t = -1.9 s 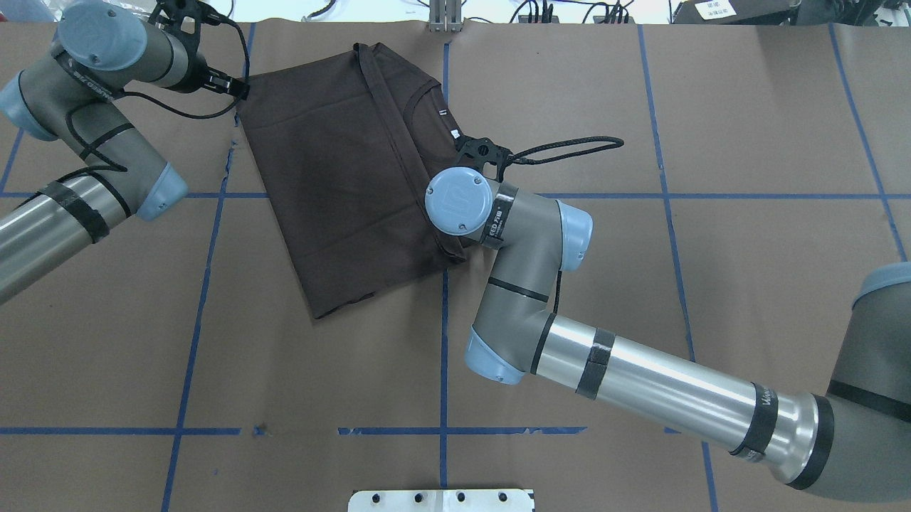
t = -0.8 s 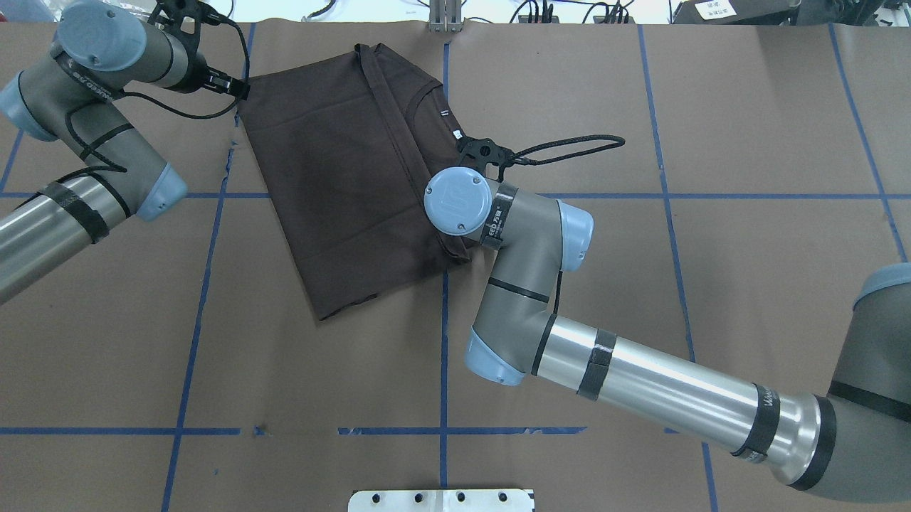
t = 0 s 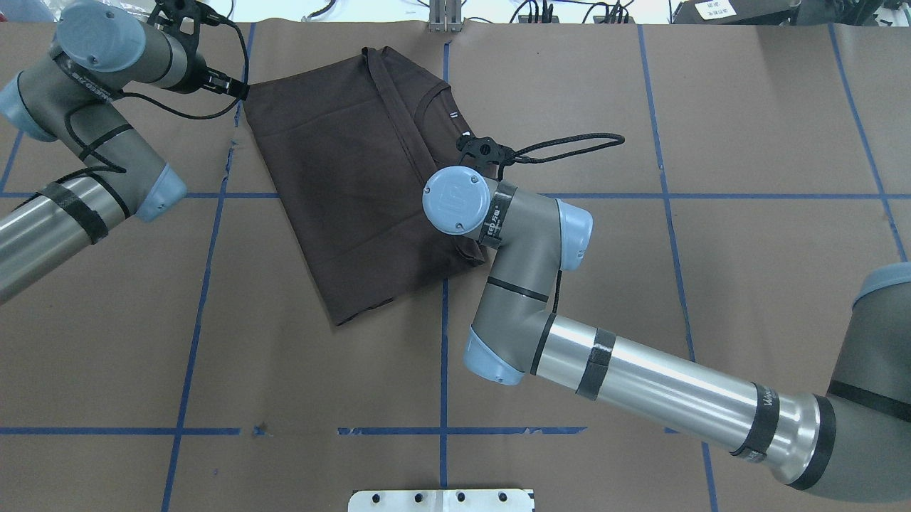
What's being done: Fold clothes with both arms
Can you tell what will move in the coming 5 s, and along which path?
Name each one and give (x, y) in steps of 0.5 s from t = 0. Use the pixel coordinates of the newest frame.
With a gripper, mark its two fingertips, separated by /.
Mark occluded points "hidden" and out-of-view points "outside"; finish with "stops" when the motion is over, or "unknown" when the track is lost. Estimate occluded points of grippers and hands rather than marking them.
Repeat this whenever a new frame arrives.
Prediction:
dark brown T-shirt: (369, 182) (389, 199) (411, 222) (432, 245) (451, 266) stops
robot's left gripper: (197, 75)/(243, 93) (211, 76)/(257, 92) (244, 106)/(289, 116) (254, 114)/(299, 122) (267, 128)/(312, 135) (266, 134)/(310, 141) (264, 136)/(309, 143) (260, 137)/(305, 144) (260, 138)/(305, 144) (284, 160)/(329, 160) (290, 173)/(335, 171)
robot's right gripper: (477, 213)/(478, 213) (492, 228)/(493, 228) (519, 298)/(520, 298) (535, 339)/(536, 339) (527, 357)/(571, 361) (506, 390)/(563, 384) (502, 396)/(543, 390) (508, 394)/(519, 393) (513, 382)/(514, 382) (523, 383)/(525, 383) (540, 407)/(541, 407)

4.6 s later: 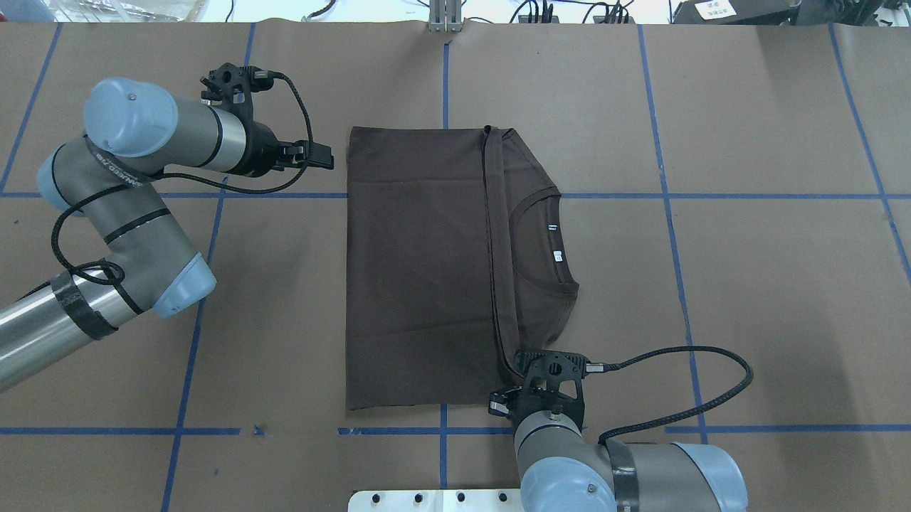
robot's left gripper: (286, 163)/(331, 162) (290, 173)/(335, 171) (295, 181)/(340, 178) (297, 277)/(342, 271) (327, 384)/(362, 369) (350, 408)/(373, 396) (346, 411)/(374, 397) (349, 410)/(375, 397) (365, 403)/(365, 403) (370, 403)/(371, 403) (375, 402)/(375, 402)
robot's right gripper: (527, 385)/(528, 385) (541, 409)/(542, 410) (519, 399)/(558, 410) (519, 380)/(574, 397) (522, 370)/(576, 387) (522, 369)/(576, 386) (521, 368)/(576, 386) (521, 368)/(575, 386) (522, 368)/(576, 386) (520, 361)/(570, 380) (517, 351)/(559, 368)

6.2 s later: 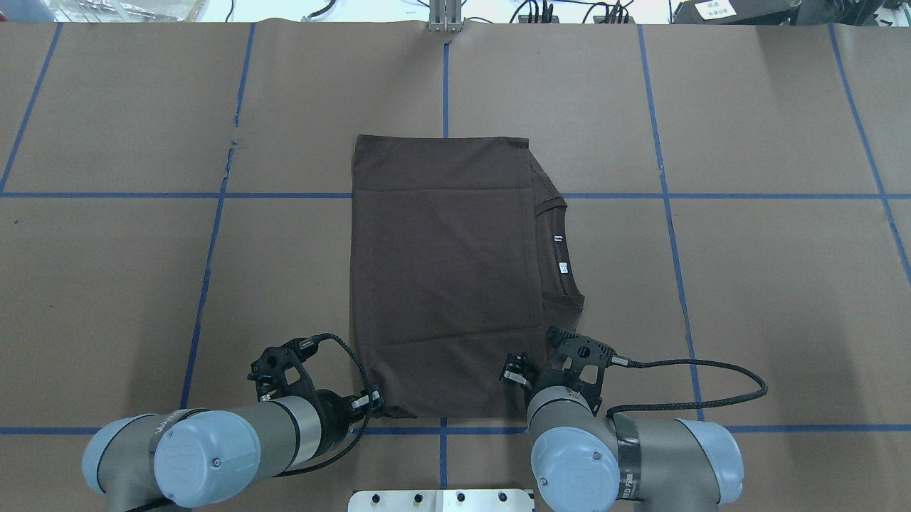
robot's left gripper: (375, 402)/(376, 402) (375, 402)/(376, 402) (376, 402)/(376, 402) (376, 403)/(377, 402) (357, 416)/(358, 416) (343, 409)/(344, 409) (344, 295)/(345, 295) (339, 225)/(339, 225) (338, 213)/(346, 212) (318, 222)/(368, 218) (314, 229)/(365, 225)
robot's right gripper: (524, 358)/(564, 373) (529, 364)/(556, 374) (538, 368)/(544, 370) (536, 365)/(539, 366) (549, 373)/(552, 374) (556, 375)/(558, 376) (535, 290)/(537, 291) (516, 234)/(519, 235) (507, 224)/(514, 228) (474, 233)/(520, 250) (465, 250)/(517, 257)

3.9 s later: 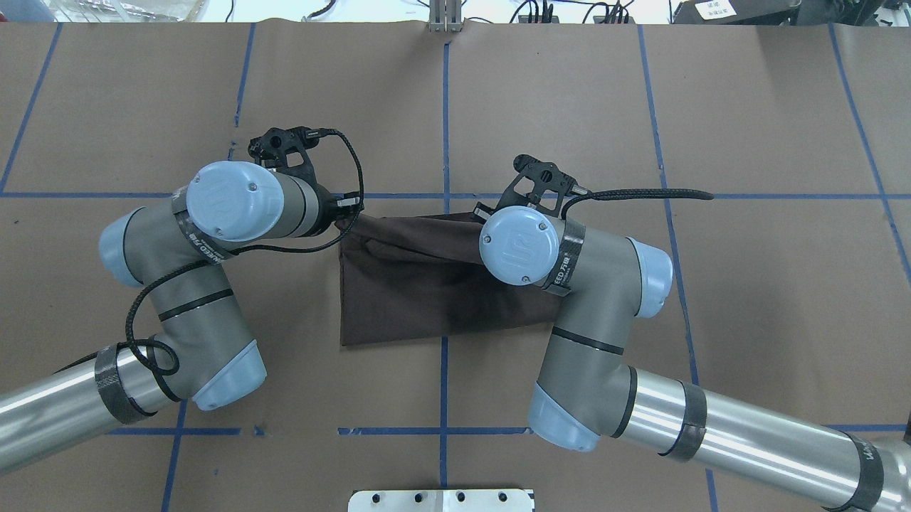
robot's left gripper: (340, 213)/(342, 212) (322, 222)/(366, 218) (314, 226)/(365, 222) (322, 252)/(373, 250) (333, 275)/(383, 276) (335, 230)/(384, 228) (302, 166)/(351, 162) (272, 118)/(322, 123) (260, 111)/(309, 118) (256, 113)/(306, 120) (250, 116)/(299, 123)
robot's right gripper: (510, 225)/(513, 226) (483, 227)/(518, 240) (463, 254)/(515, 264) (474, 227)/(528, 233) (476, 219)/(530, 224) (478, 218)/(532, 224) (479, 220)/(533, 226) (459, 242)/(514, 247) (438, 246)/(490, 247) (426, 247)/(472, 240) (431, 249)/(473, 236)

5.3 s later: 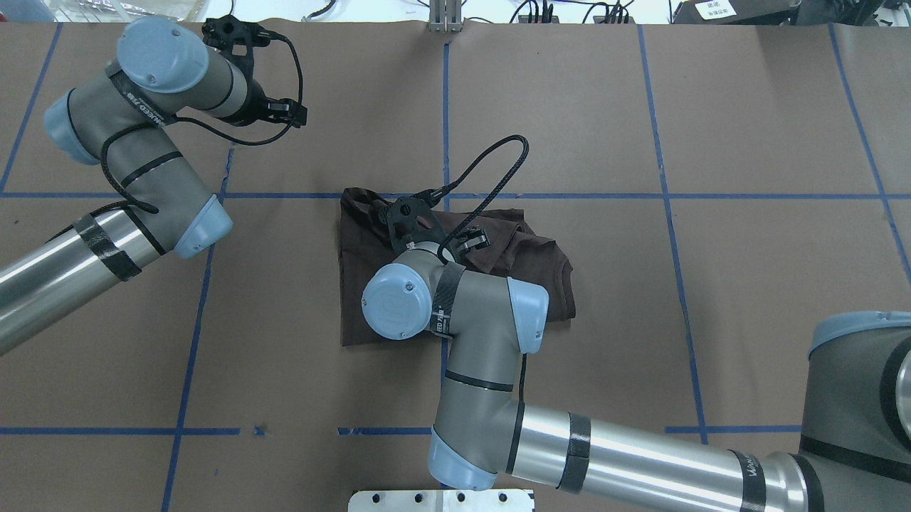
robot's left gripper: (249, 117)/(299, 123) (248, 118)/(298, 123) (244, 121)/(294, 125) (248, 121)/(297, 125) (237, 140)/(287, 146) (113, 119)/(167, 144) outside outside outside outside outside
robot's right gripper: (443, 243)/(474, 231) (474, 205)/(480, 203) (470, 173)/(495, 163) (452, 154)/(501, 140) (521, 131)/(573, 124) (708, 123)/(765, 107) outside outside outside stops

